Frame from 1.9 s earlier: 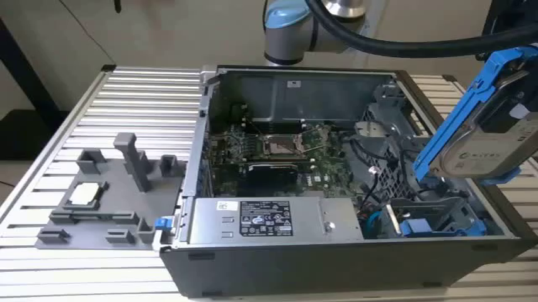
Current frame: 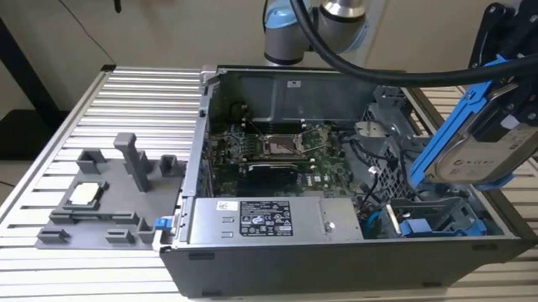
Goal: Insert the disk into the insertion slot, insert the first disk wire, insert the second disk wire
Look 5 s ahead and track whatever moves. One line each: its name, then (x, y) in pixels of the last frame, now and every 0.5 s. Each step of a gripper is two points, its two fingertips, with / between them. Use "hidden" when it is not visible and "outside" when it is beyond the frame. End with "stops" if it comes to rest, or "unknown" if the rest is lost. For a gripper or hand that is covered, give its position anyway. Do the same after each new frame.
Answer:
hard disk in blue caddy: (490, 129) (485, 134) (479, 139) (474, 144) (471, 148) (467, 152) (463, 157) (461, 161) (458, 164) (456, 168) (454, 171)
gripper: (471, 122)/(484, 137) (467, 127)/(480, 142) (462, 131)/(474, 146) (457, 135)/(470, 150) (453, 140)/(465, 155) (450, 144)/(462, 159) (448, 148)/(460, 162) (447, 151)/(458, 166) (445, 154)/(456, 169) (444, 157)/(455, 172) (442, 160)/(453, 175)

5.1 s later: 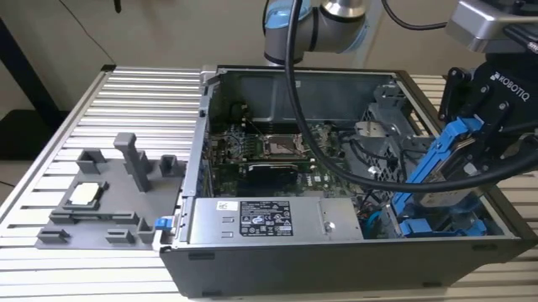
hard disk in blue caddy: (453, 172) (451, 175) (449, 178) (446, 181) (444, 184) (441, 188) (439, 192) (438, 193) (435, 198) (423, 221) (418, 230)
gripper: (442, 161)/(453, 176) (441, 164)/(452, 179) (439, 168)/(449, 183) (436, 170)/(447, 185) (434, 170)/(443, 185) (431, 173)/(440, 187) (428, 177)/(437, 191) (427, 178)/(436, 192) (426, 177)/(436, 193) (424, 173)/(439, 196) (429, 167)/(444, 191)

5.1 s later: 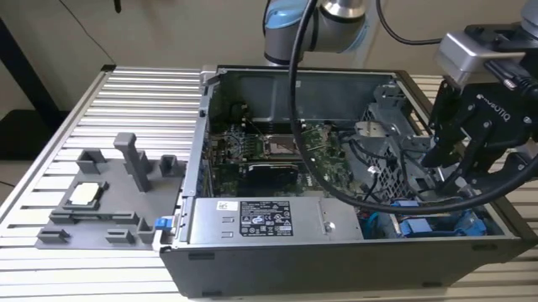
gripper: (430, 165)/(446, 188) (436, 158)/(452, 182) (445, 157)/(462, 180) (451, 155)/(469, 177) (449, 152)/(467, 174) (445, 149)/(462, 170) (445, 149)/(462, 170) (445, 149)/(462, 170) (449, 155)/(457, 165) stops

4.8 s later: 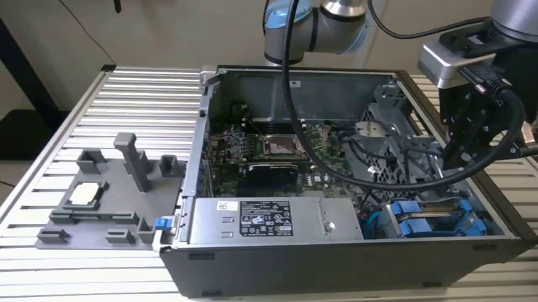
gripper: (451, 157)/(455, 163) (450, 159)/(455, 164) (451, 160)/(455, 165) (452, 161)/(456, 166) (452, 163)/(456, 169) (453, 169)/(457, 174) (453, 174)/(457, 180) (452, 178)/(456, 184) (450, 180)/(454, 186) stops

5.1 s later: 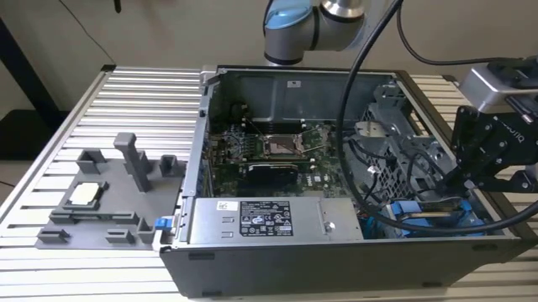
gripper: (451, 183)/(455, 188) (450, 185)/(454, 191) (449, 188)/(453, 194) (449, 190)/(452, 196) (449, 191)/(453, 197) (449, 193)/(452, 199) (449, 193)/(453, 199) (449, 194)/(452, 199) stops

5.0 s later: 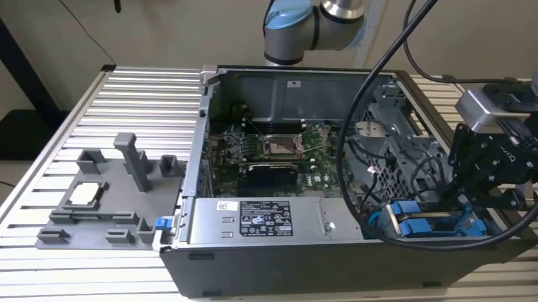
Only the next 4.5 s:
gripper: (447, 197)/(450, 202) (446, 194)/(451, 204) (453, 186)/(460, 196) (463, 175)/(470, 186) (467, 170)/(474, 181) (464, 166)/(471, 176) (457, 157)/(463, 166) (450, 150)/(456, 159) (436, 149)/(442, 158) (421, 148)/(426, 157)

